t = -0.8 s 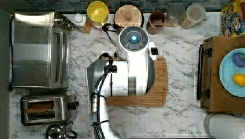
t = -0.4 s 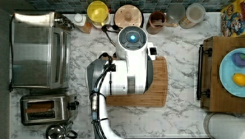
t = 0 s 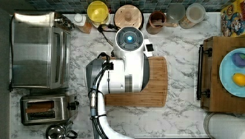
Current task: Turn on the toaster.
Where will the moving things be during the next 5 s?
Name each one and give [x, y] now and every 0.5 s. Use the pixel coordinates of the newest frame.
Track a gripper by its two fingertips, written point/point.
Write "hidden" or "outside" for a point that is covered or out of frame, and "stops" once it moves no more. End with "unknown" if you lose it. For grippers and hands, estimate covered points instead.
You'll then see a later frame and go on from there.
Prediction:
gripper: [126, 62]/[123, 61] [113, 63]/[110, 62] [97, 75]/[94, 74] [86, 87]/[83, 87] [78, 101]/[74, 102] [74, 110]/[70, 111] [70, 107]/[67, 109] [74, 108]/[71, 109] [76, 106]/[72, 107] [76, 104]/[73, 105] [77, 104]/[74, 105]

